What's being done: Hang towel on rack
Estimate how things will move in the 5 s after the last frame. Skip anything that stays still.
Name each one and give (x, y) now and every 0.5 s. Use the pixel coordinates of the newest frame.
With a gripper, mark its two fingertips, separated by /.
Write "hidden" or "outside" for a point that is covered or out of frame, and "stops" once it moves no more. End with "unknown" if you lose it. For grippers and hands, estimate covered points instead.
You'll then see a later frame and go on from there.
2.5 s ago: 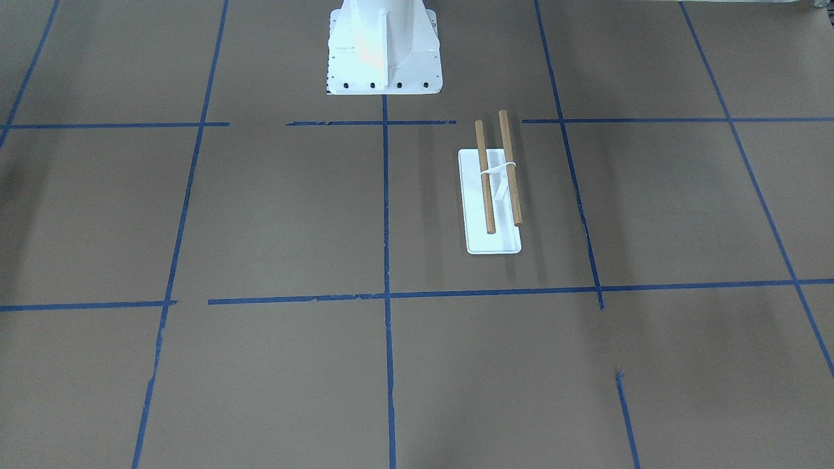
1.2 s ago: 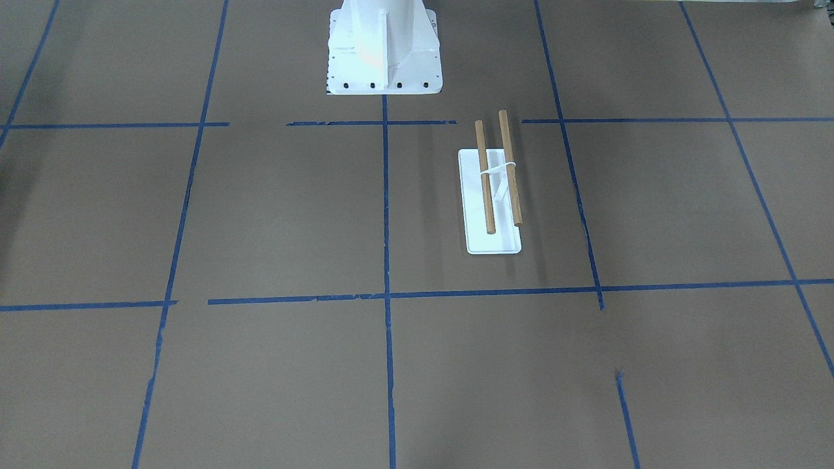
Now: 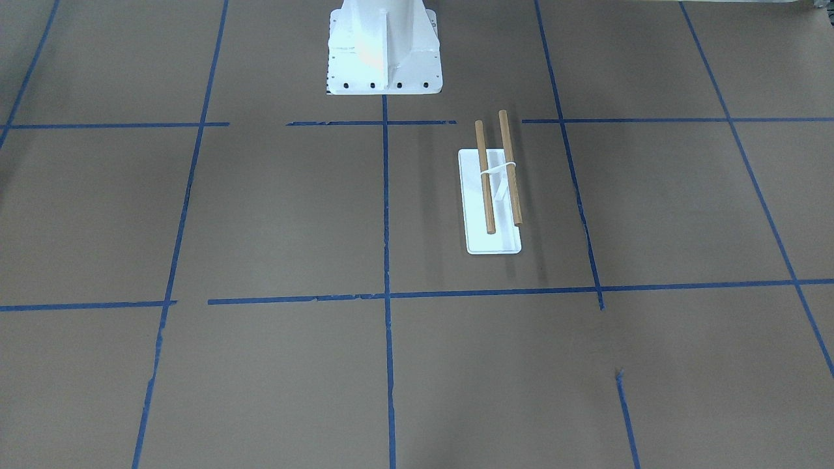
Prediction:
purple towel: hidden hidden hidden hidden hidden hidden (288, 228) (323, 213) (377, 190) (394, 182) (395, 180)
robot's left gripper: outside outside outside outside outside/(821, 217) (805, 246)/(758, 235) (722, 262)/(676, 245) (583, 238)/(542, 220) (507, 211)/(475, 194) (438, 180)/(408, 165) (426, 178)/(396, 164)
robot's right gripper: outside outside outside outside outside outside (214, 215)/(211, 216) (327, 182)/(325, 183) (371, 163)/(369, 164) (376, 160)/(373, 162) (379, 153)/(376, 155)

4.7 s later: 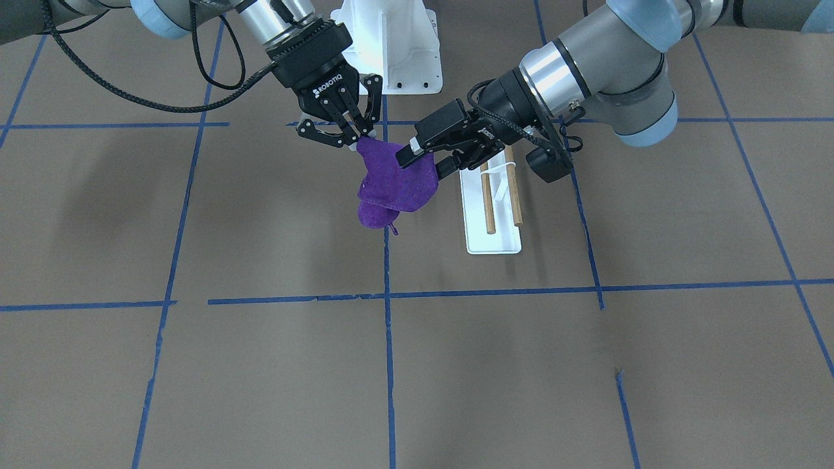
purple towel: (395, 181) (395, 179) (396, 176) (402, 180) (408, 184) (415, 189) (421, 184) (426, 176) (439, 172) (473, 179) (505, 185)
robot's left gripper: (429, 177)/(399, 162) (425, 178)/(396, 165) (409, 176)/(402, 173) (406, 175)/(405, 175) (406, 176)/(405, 175) (407, 173)/(406, 173) (410, 158)/(409, 158) (407, 154)/(407, 154) (440, 156)/(439, 156) (495, 165)/(494, 165) (550, 176)/(549, 177)
robot's right gripper: (376, 158)/(374, 160) (379, 152)/(377, 154) (380, 150)/(377, 153) (393, 132)/(357, 159) (390, 121)/(340, 158) (340, 121)/(290, 157) (241, 157)/(182, 183) (134, 188)/(64, 205) (31, 191)/outside (19, 186)/outside (20, 185)/outside

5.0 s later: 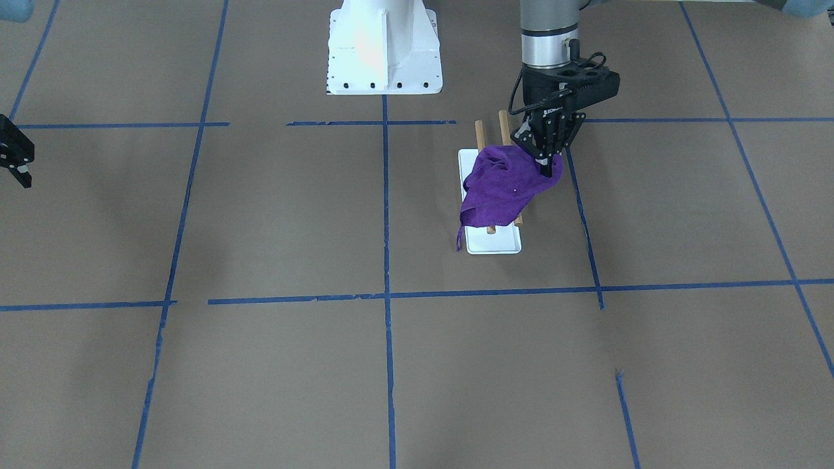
robot's left gripper: (548, 176)/(547, 176) (561, 179)/(560, 180) (565, 177)/(551, 183) (578, 165)/(535, 183) (596, 170)/(548, 186) (672, 182)/(612, 191) (790, 189)/(716, 189) outside outside outside outside
robot's right gripper: (20, 185)/outside (21, 185)/outside (21, 186)/outside (21, 186)/outside (20, 186)/outside outside outside outside outside outside outside

